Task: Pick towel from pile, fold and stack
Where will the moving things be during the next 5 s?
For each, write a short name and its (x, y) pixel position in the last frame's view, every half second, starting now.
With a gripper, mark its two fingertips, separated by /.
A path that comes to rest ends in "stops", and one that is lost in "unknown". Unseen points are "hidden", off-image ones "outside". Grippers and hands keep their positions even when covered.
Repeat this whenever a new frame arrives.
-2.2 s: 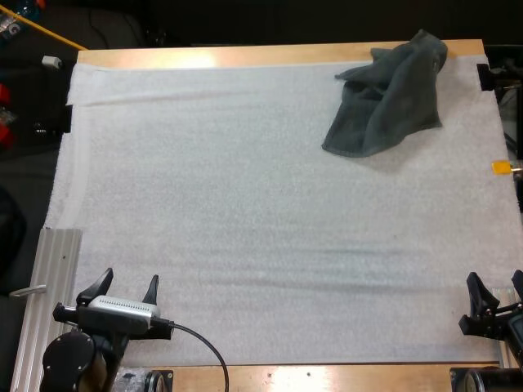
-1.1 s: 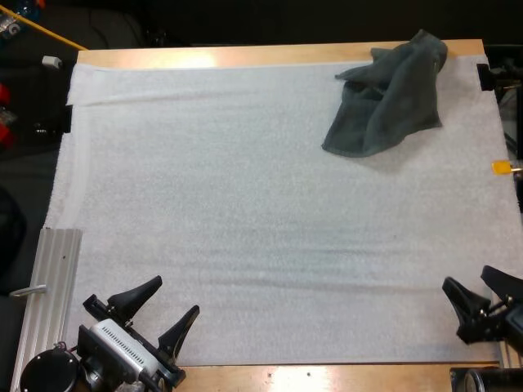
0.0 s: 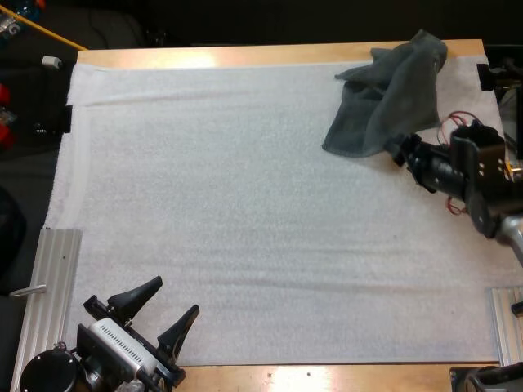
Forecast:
dark gray towel: (392, 108) (392, 108) (392, 108) (387, 116) (369, 152) (363, 216) (364, 259) (323, 246) (298, 229) (293, 229) (293, 229)
robot's left gripper: (161, 288)/(193, 312) (161, 289)/(193, 313) (163, 293)/(194, 316) (163, 293)/(194, 316) (163, 293)/(194, 316) (163, 293)/(194, 316) (163, 293)/(194, 316) (163, 293)/(194, 316) (163, 293)/(194, 316) (163, 295)/(195, 318) (167, 313)/(197, 332)
robot's right gripper: (386, 144)/(415, 154) (372, 134)/(394, 150) (366, 129)/(379, 141) (370, 130)/(370, 130) (374, 111)/(374, 111) (379, 183)/(379, 182) (342, 226)/(342, 226) (268, 172)/(268, 171) (270, 186)/(307, 163) (329, 207)/(367, 180) (350, 238)/(381, 220)

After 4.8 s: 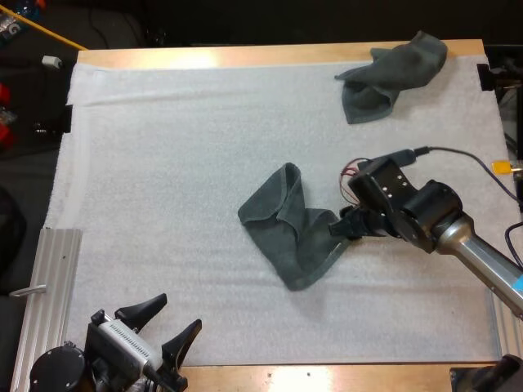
dark gray towel: (293, 229) (293, 229) (293, 229) (295, 228) (309, 226) (332, 222) (340, 221) stops
robot's left gripper: (166, 306)/(197, 326) (169, 323)/(198, 340) (169, 323)/(198, 341) (172, 329)/(200, 345) (172, 329)/(200, 345) (172, 329)/(200, 345) (172, 329)/(200, 345) (172, 318)/(200, 335) (189, 302)/(215, 319) (190, 314)/(215, 330) (189, 316)/(215, 332)
robot's right gripper: (352, 223)/(384, 202) (353, 231)/(383, 220) (340, 231)/(367, 227) (334, 227)/(356, 225) (370, 222)/(371, 221) (431, 213)/(432, 213) (428, 228)/(463, 217) (434, 230)/(474, 220) (423, 246)/(461, 239) (421, 236)/(456, 239) (420, 238)/(443, 241)

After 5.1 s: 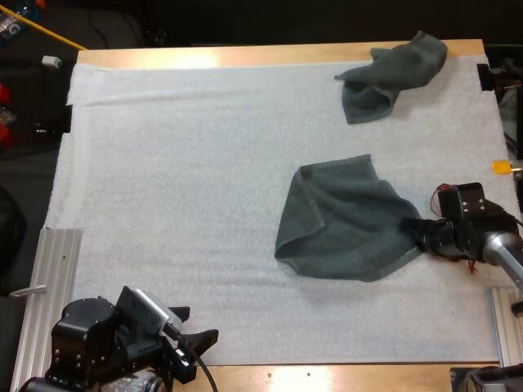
dark gray towel: (342, 221) (345, 225) (344, 224) (343, 223) (342, 223) (344, 227) (354, 245) (351, 259) (348, 269) stops
robot's left gripper: (189, 316)/(215, 332) (190, 314)/(215, 331) (191, 303)/(217, 321) (191, 303)/(217, 321) (191, 303)/(216, 321) (192, 304)/(217, 322) (192, 300)/(218, 319) (192, 300)/(218, 318) (195, 306)/(219, 325) (196, 307)/(220, 326) (197, 314)/(220, 332)
robot's right gripper: (423, 240)/(438, 242) (434, 276)/(434, 276) (432, 265)/(435, 264) (423, 241)/(455, 238) (420, 243)/(440, 243) (425, 253)/(426, 253) (386, 317)/(387, 316) (339, 340)/(351, 330) (355, 307)/(388, 288) (390, 253)/(426, 246) (391, 248)/(426, 244)

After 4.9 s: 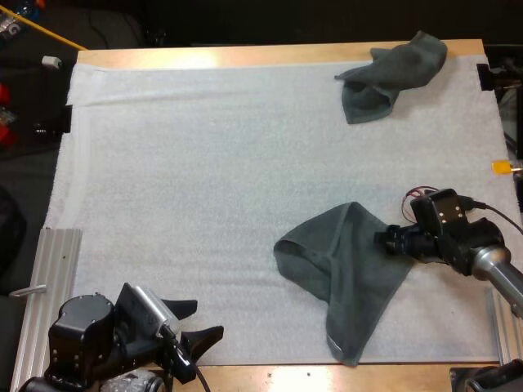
robot's left gripper: (197, 311)/(220, 330) (197, 315)/(220, 333) (198, 317)/(221, 335) (199, 319)/(221, 338) (211, 329)/(226, 352) (257, 328)/(266, 360) (307, 333)/(313, 366) (333, 347)/(341, 378) (340, 325)/(360, 349) (329, 322)/(352, 338) (331, 321)/(354, 337)
robot's right gripper: (390, 245)/(425, 240) (397, 248)/(430, 243) (398, 245)/(430, 240) (401, 248)/(418, 246) (407, 242)/(413, 241) (413, 249)/(414, 249) stops

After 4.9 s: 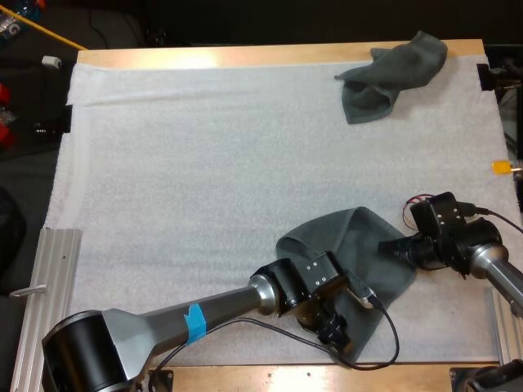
dark gray towel: (349, 272) (349, 273) (348, 276) (344, 278) (343, 277) (327, 290) (299, 263) (294, 236) (292, 226) (290, 220) (290, 220)
robot's left gripper: (331, 321)/(354, 337) (335, 332)/(358, 346) (348, 336)/(348, 337) (312, 318)/(313, 318) (294, 302)/(294, 302) (273, 301)/(273, 302) (259, 247)/(260, 248) (255, 215)/(256, 215) (243, 188)/(252, 190) (233, 155)/(259, 159) (211, 175)/(239, 182)
robot's right gripper: (414, 252)/(415, 252) (414, 253)/(416, 253) (413, 253)/(414, 253) (414, 236)/(416, 235) (402, 249)/(404, 248) (390, 284)/(392, 283) (347, 226)/(348, 226) (341, 184)/(343, 184) (348, 173)/(353, 174) (328, 150)/(357, 149) (328, 194)/(360, 183)

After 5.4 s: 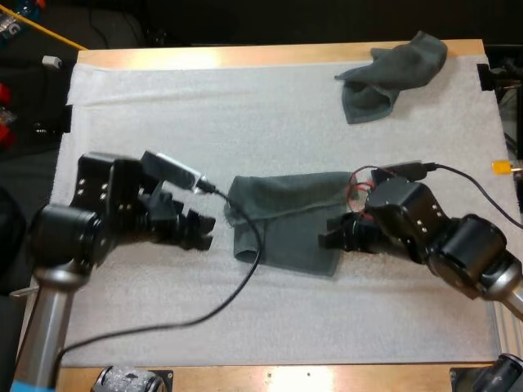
dark gray towel: (290, 220) (290, 220) (290, 220) (290, 220) (289, 220) (288, 214) (292, 202) (293, 199) stops
robot's left gripper: (185, 208)/(216, 217) (172, 252)/(203, 261) (171, 259)/(203, 267) (171, 259)/(203, 267) (171, 259)/(203, 267) (171, 259)/(203, 267) (171, 259)/(203, 267) (171, 259)/(203, 267) (170, 264)/(202, 272) stops
robot's right gripper: (329, 222)/(347, 212) (322, 221)/(322, 221) (281, 222)/(281, 222) (279, 211)/(279, 211) (271, 216)/(271, 216) (259, 192)/(259, 192) (281, 129)/(281, 129) (284, 159)/(284, 159) (316, 168)/(316, 168) (303, 187)/(303, 187) (308, 163)/(308, 163)

